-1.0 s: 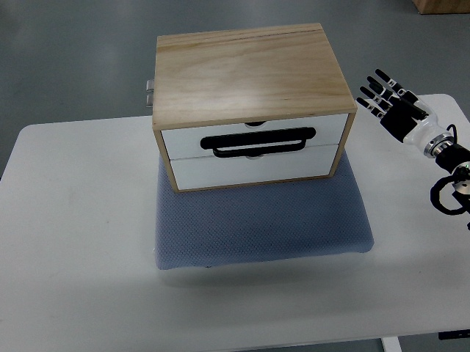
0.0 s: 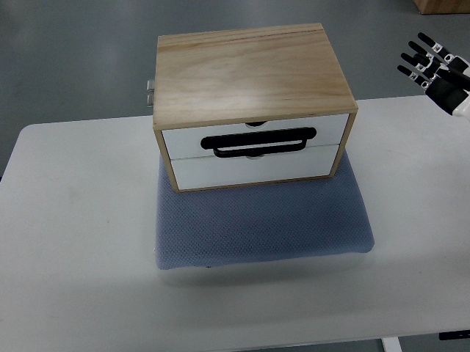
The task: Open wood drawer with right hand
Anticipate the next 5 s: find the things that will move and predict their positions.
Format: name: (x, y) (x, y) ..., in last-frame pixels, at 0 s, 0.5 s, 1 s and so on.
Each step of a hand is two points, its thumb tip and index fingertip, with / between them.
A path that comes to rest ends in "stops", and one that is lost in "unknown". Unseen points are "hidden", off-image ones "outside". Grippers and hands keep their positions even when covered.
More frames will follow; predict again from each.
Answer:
white-fronted wooden drawer with black handle: (253, 117) (253, 117) (253, 117) (253, 117) (253, 117) (253, 117) (253, 117) (253, 118) (253, 120) (255, 135) (258, 147)
black and white robot hand: (416, 56)/(420, 34) (428, 41)/(422, 17) (427, 40)/(408, 12) (369, 98)/(331, 62) (311, 155)/(254, 112) (280, 189)/(215, 143) (287, 186)/(231, 142) (289, 185)/(238, 141) (289, 192)/(239, 148) (291, 211)/(235, 169) (300, 225)/(239, 183)

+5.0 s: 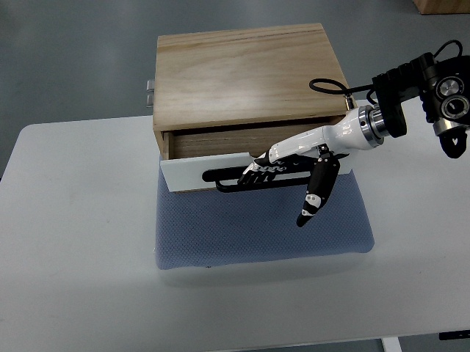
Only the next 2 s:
black and white robot hand: (300, 225)/(239, 183) (308, 221)/(243, 176) (318, 114)/(264, 56) outside (383, 62)/(401, 51)

